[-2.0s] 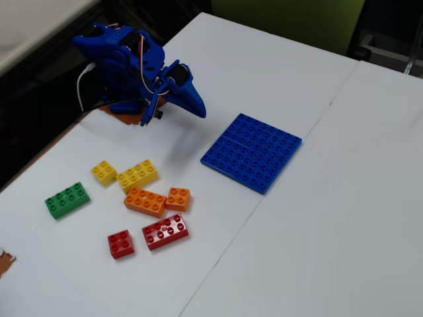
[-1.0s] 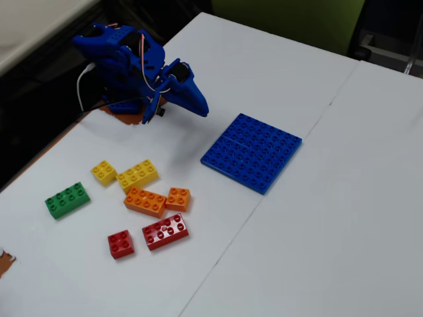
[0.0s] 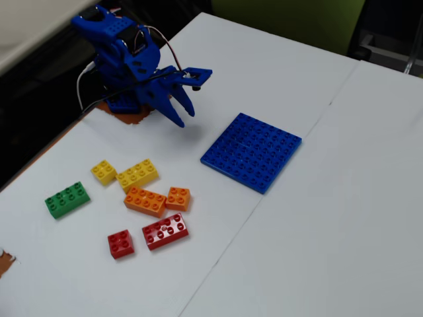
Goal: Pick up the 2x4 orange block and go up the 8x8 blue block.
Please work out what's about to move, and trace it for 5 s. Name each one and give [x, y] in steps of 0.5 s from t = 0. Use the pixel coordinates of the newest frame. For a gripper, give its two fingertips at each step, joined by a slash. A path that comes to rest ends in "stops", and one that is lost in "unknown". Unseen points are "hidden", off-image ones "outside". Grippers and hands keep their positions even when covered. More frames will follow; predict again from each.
orange 2x4 block: [145, 201] [145, 201] [145, 201] [145, 201] [146, 201] [149, 190] [156, 144] [207, 88] [232, 99] [243, 115] [247, 115]
gripper: [182, 129]/[191, 119] [157, 149]/[170, 134] [141, 190]/[158, 173] [136, 207]/[155, 187] [140, 212]/[158, 190] [142, 213]/[152, 201] [141, 155]/[154, 145] [200, 95]/[215, 85] [236, 126]/[249, 116] [234, 126]/[244, 116] [241, 125]/[251, 115]

